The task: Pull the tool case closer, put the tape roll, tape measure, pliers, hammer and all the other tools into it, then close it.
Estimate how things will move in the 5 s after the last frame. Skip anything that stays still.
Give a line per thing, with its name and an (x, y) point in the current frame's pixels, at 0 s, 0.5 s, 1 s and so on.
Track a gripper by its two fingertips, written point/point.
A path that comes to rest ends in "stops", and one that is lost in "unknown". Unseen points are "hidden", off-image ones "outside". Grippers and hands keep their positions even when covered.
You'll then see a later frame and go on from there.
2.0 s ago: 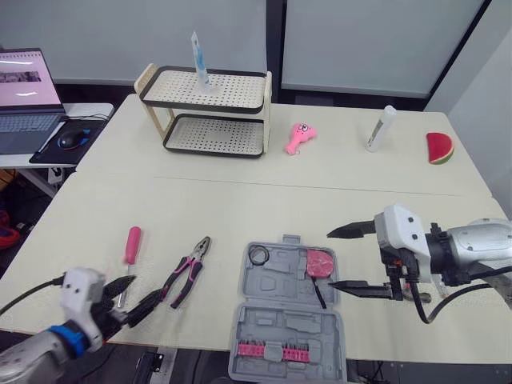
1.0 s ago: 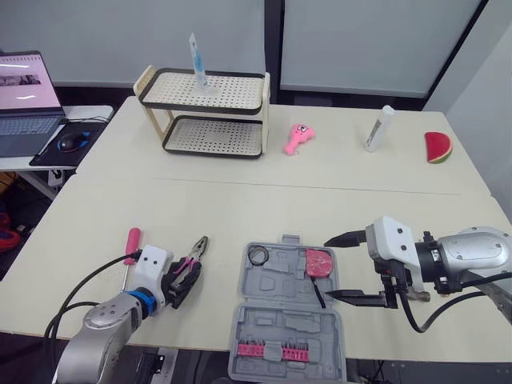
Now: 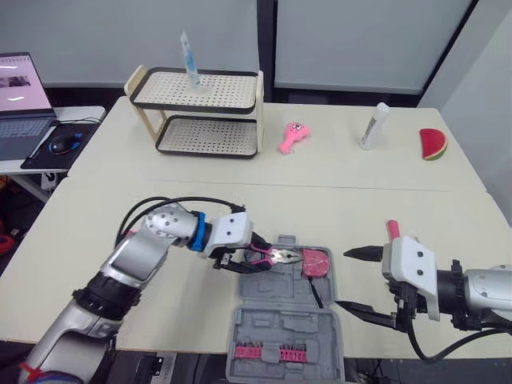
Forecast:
pink and black pliers: (268, 257) (277, 258) (270, 264) (271, 263) (274, 263) (280, 275) (278, 277) (277, 280) stops
left gripper: (271, 246)/(266, 269) (284, 250)/(280, 269) (279, 256)/(274, 277) (273, 253)/(267, 278) (247, 246)/(239, 286) (225, 259)/(214, 303) (229, 261)/(218, 307) (230, 260)/(220, 305) (230, 257)/(222, 302) (230, 256)/(222, 300) (219, 255)/(215, 297)
right gripper: (342, 254)/(334, 302) (301, 246)/(294, 286) (291, 258)/(285, 279) (287, 262)/(286, 271) (296, 262)/(296, 271) (303, 273)/(302, 281) (296, 276)/(295, 282) (294, 280)/(293, 286) (292, 283)/(290, 289) (284, 280)/(284, 283) (289, 275)/(289, 278)

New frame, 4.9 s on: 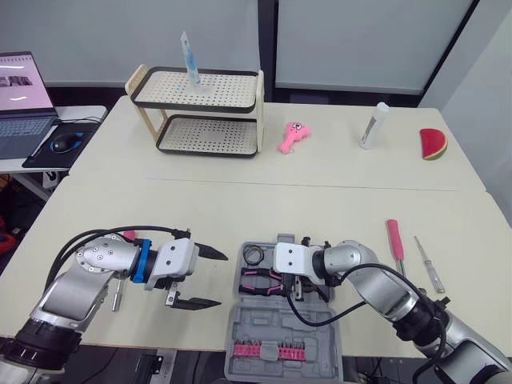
pink and black pliers: (276, 283) (276, 283) (276, 283) (276, 283) (276, 283) (276, 281) (276, 277) (277, 273) (278, 264) (279, 258) (279, 254)
grey tool case: (286, 311) (286, 311) (286, 311) (286, 311) (286, 311) (286, 309) (285, 306) (284, 302) (285, 290) (286, 284) (286, 280)
black tape roll: (255, 255) (255, 255) (255, 255) (255, 255) (255, 255) (255, 253) (255, 250) (255, 247) (255, 238) (258, 233) (259, 230)
pink tape measure: hidden hidden (317, 263) (317, 263) (317, 263) (316, 261) (316, 258) (315, 255) (314, 245) (315, 241) (315, 238)
left gripper: (229, 259)/(222, 303) (179, 237)/(190, 270) (107, 243)/(135, 259) (72, 285)/(103, 300) (153, 298)/(165, 314) (212, 294)/(212, 305) (225, 290)/(225, 298) (238, 287)/(238, 291) (246, 277)/(246, 280) (248, 270)/(247, 273) (249, 266)/(248, 268)
right gripper: (283, 282)/(283, 285) (314, 247)/(314, 249) (391, 250)/(391, 252) (448, 286)/(448, 289) (401, 300)/(401, 303) (362, 302)/(362, 304) (347, 298)/(347, 301) (333, 294)/(333, 297) (327, 282)/(327, 285) (327, 277)/(327, 280) (327, 273)/(327, 276)

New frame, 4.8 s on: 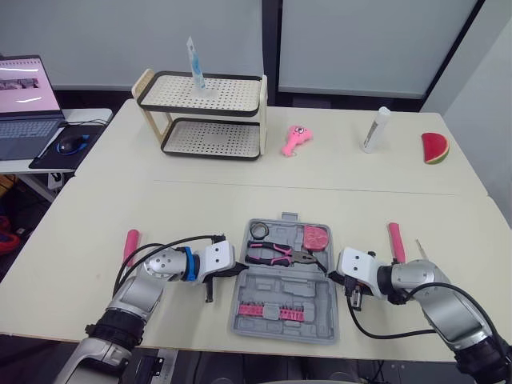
left gripper: (249, 266)/(248, 269) (249, 265)/(248, 267) (249, 264)/(248, 266) (240, 264)/(239, 267) (188, 263)/(192, 270) (100, 272)/(120, 284) (68, 296)/(98, 305) (105, 276)/(131, 293) (177, 247)/(192, 280) (232, 236)/(237, 282) (253, 236)/(253, 289)
right gripper: (327, 274)/(327, 277) (327, 272)/(327, 275) (326, 269)/(326, 272) (335, 269)/(335, 272) (385, 273)/(382, 278) (467, 283)/(453, 296) (490, 286)/(464, 310) (485, 273)/(457, 299) (464, 258)/(435, 279) (444, 252)/(415, 265) (436, 260)/(415, 266)

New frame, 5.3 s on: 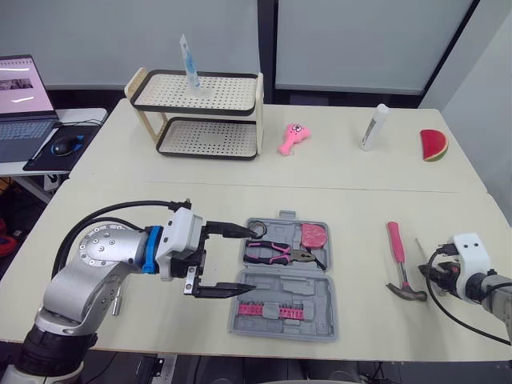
clear tester screwdriver: (430, 267) (435, 269) (430, 253) (361, 273) (361, 270) (352, 272) (349, 271) (349, 270) (349, 270) (349, 270) (364, 273)
left gripper: (258, 234)/(257, 287) (251, 232)/(251, 282) (241, 234)/(242, 281) (240, 236)/(239, 284) (244, 237)/(243, 286) (245, 238)/(244, 286) (244, 241)/(243, 289) (248, 244)/(248, 293) (251, 247)/(252, 296) (253, 248)/(255, 297) (258, 248)/(261, 298)
right gripper: (433, 263)/(418, 266) (434, 267)/(430, 270) (428, 248)/(423, 250) (359, 267)/(354, 269) (361, 272)/(352, 277) (359, 270)/(347, 270) (368, 244)/(357, 268) (367, 259)/(343, 262) (362, 268)/(339, 267) (356, 269)/(343, 268) (364, 270)/(359, 271)

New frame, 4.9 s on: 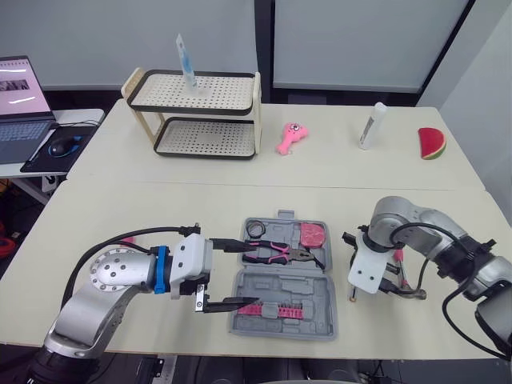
clear tester screwdriver: (357, 272) (394, 277) (367, 290) (363, 276) (359, 262) (355, 260) (355, 260) (355, 259) (343, 251) (316, 263) (282, 279)
left gripper: (258, 249)/(260, 298) (262, 246)/(264, 295) (266, 245)/(268, 295) (270, 244)/(271, 294) (274, 244)/(274, 294) (272, 230)/(276, 278) (271, 241)/(270, 289) (269, 241)/(267, 288) (238, 247)/(235, 293) (215, 260)/(209, 306) (215, 267)/(208, 314)
right gripper: (358, 269)/(352, 269) (390, 275)/(388, 281) (366, 286)/(362, 290) (362, 272)/(357, 274) (358, 257)/(353, 259) (374, 257)/(350, 263) (365, 256)/(342, 260) (356, 256)/(349, 258) (343, 247)/(338, 252) (319, 260)/(317, 267) (283, 278)/(282, 283)

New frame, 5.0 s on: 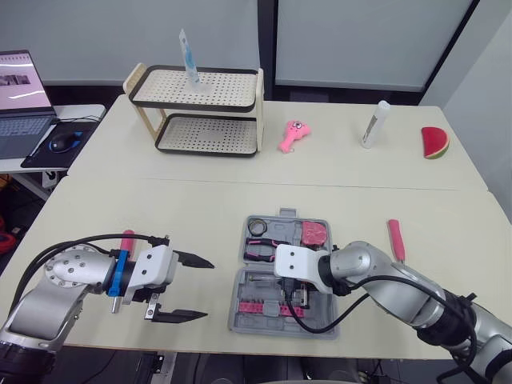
left gripper: (215, 267)/(208, 314) (216, 266)/(210, 312) (217, 265)/(211, 312) (219, 265)/(213, 311) (219, 265)/(215, 312) (176, 228)/(190, 262) (70, 273)/(100, 284) (65, 294)/(94, 302) (125, 275)/(144, 298) (185, 256)/(193, 294) (226, 245)/(227, 293)
right gripper: (283, 278)/(282, 283) (278, 276)/(277, 282) (274, 275)/(269, 283) (277, 276)/(275, 281) (277, 277)/(277, 281) (288, 237)/(288, 240) (429, 267)/(423, 274) (450, 289)/(425, 318) (434, 279)/(411, 295) (418, 270)/(398, 273) (402, 261)/(390, 260)

